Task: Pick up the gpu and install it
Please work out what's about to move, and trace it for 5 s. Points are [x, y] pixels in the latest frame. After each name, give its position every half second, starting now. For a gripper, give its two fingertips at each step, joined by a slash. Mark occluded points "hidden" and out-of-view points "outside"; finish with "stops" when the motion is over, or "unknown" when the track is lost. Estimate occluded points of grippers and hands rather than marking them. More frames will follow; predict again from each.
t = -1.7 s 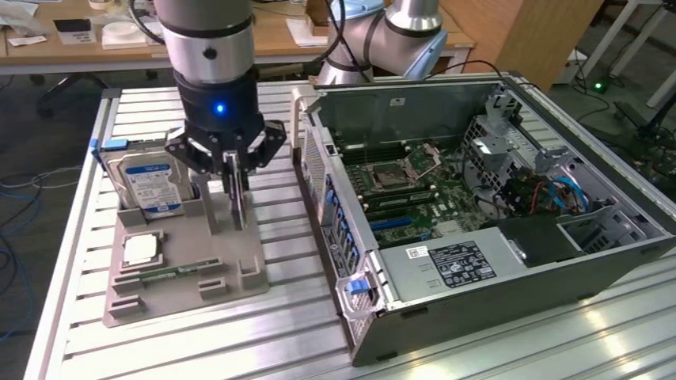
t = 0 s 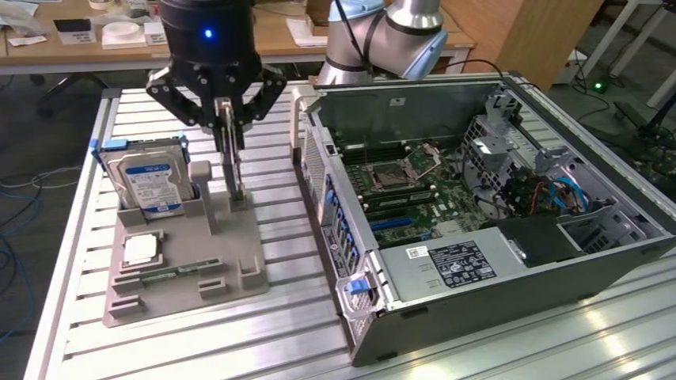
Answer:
graphics card: [230, 153] [229, 142] [227, 131] [225, 121] [225, 112] [231, 111] [238, 111] [248, 109] [257, 108] [265, 108] [274, 107]
gripper: [238, 147]/[221, 148] [236, 132]/[219, 134] [235, 120]/[217, 121] [234, 114]/[216, 115] [235, 120]/[217, 121] [237, 119]/[219, 121] [247, 118]/[229, 120] [257, 118]/[240, 119] [264, 117]/[247, 118] [271, 116]/[253, 118] [278, 116]/[261, 117]

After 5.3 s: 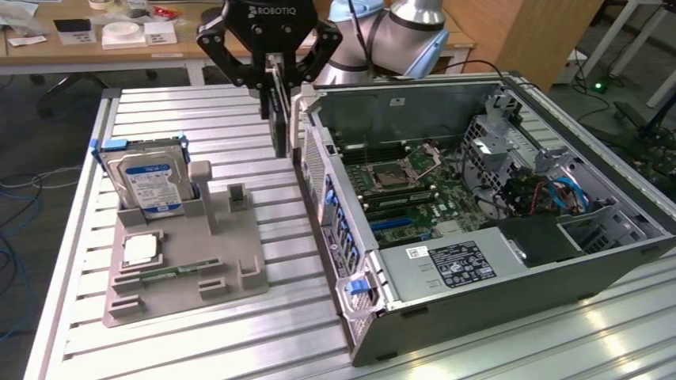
graphics card: [279, 107] [287, 106] [295, 105] [304, 105] [313, 104] [324, 104] [334, 103] [344, 103] [353, 102] [361, 101] [370, 100]
gripper: [283, 115]/[266, 117] [290, 115]/[273, 116] [298, 114]/[281, 115] [305, 114]/[289, 115] [314, 113]/[298, 114] [325, 112]/[309, 113] [334, 111]/[318, 112] [342, 110]/[326, 111] [350, 110]/[335, 111] [359, 109]/[344, 110] [367, 108]/[352, 109]

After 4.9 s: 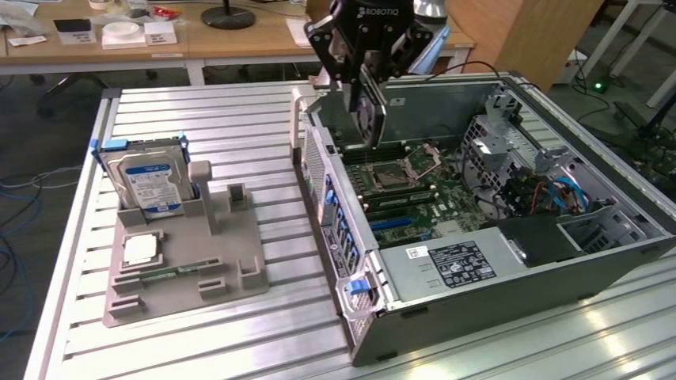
graphics card: [369, 100] [378, 100] [388, 99] [395, 98] [403, 98] [411, 97] [420, 96] [428, 96] [436, 95] [444, 94] [452, 94]
gripper: [365, 108]/[350, 109] [374, 108]/[360, 108] [382, 107]/[368, 108] [390, 106]/[376, 107] [398, 105]/[384, 106] [407, 105]/[393, 105] [415, 104]/[402, 105] [424, 103]/[411, 104] [433, 102]/[420, 103] [442, 101]/[429, 102] [450, 101]/[438, 101]

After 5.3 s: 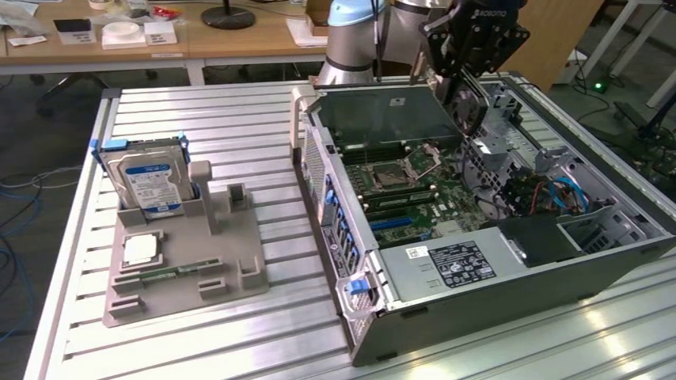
graphics card: [456, 93] [465, 92] [474, 92] [475, 91] [475, 91] [475, 91] [475, 91] [474, 89] stops
gripper: [455, 100]/[443, 101] [465, 99]/[453, 100] [473, 98]/[461, 99] stops

